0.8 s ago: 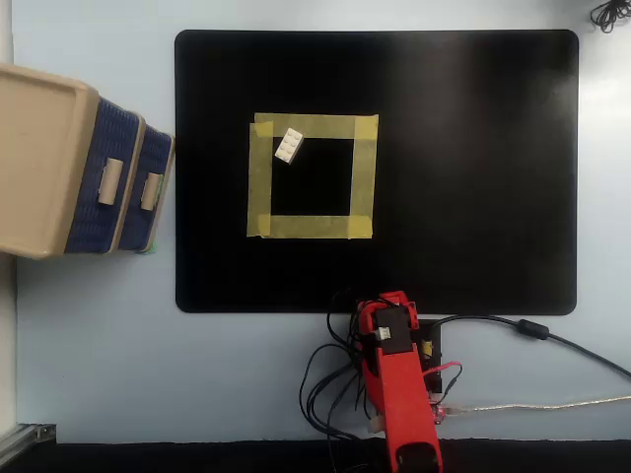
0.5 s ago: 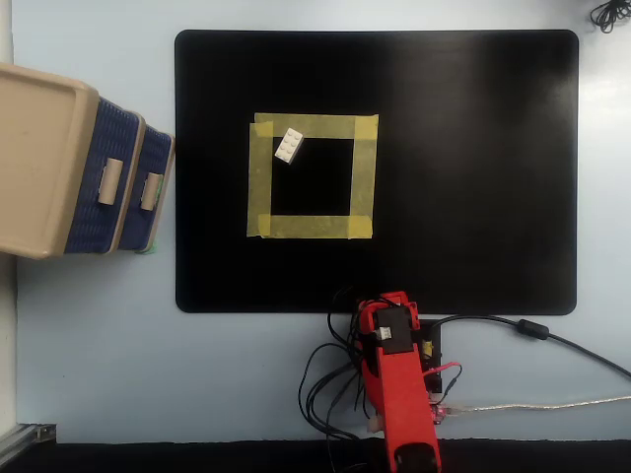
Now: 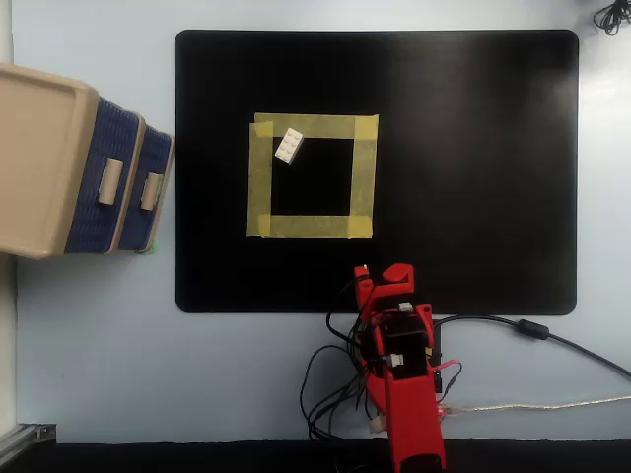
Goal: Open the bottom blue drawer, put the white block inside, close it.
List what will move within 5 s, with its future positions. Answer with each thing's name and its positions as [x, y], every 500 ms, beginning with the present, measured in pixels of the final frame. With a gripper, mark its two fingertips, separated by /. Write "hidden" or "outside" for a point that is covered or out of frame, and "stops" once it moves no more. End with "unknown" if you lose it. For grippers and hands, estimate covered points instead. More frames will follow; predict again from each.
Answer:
white block: [289, 146] [289, 146] [289, 146] [289, 146] [289, 146] [289, 146] [289, 146] [289, 146] [289, 146] [258, 153] [218, 162]
blue drawer with beige handle: [110, 182] [110, 182] [110, 182] [110, 182] [125, 186] [171, 197] stops
red robot gripper: [362, 269]/[395, 267] [229, 247]/[238, 255] [183, 209]/[192, 216] [145, 178]/[155, 185] [160, 180]/[168, 187] [228, 190]/[234, 198] [263, 168]/[276, 177] [277, 137]/[300, 148] [280, 141]/[297, 150] [247, 155]/[273, 162] [205, 171]/[242, 176]

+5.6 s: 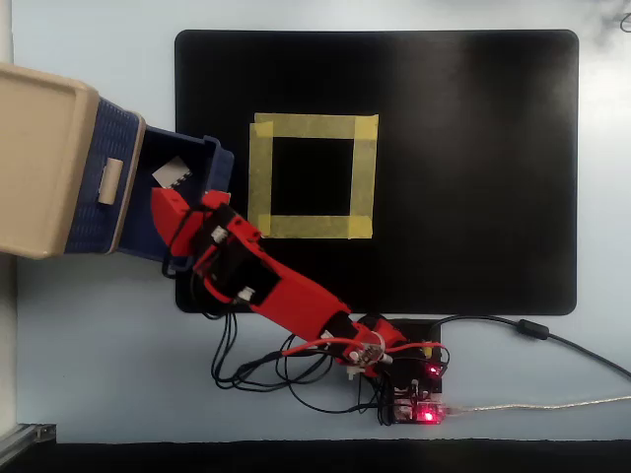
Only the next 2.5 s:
blue drawer with beige handle: [173, 197] [161, 194] [114, 183] stops
red robot gripper: [155, 190]/[206, 194] [193, 199]/[205, 199] [182, 187]/[191, 190] [330, 213]/[341, 212] [363, 270]/[376, 267] [384, 305]/[396, 300]

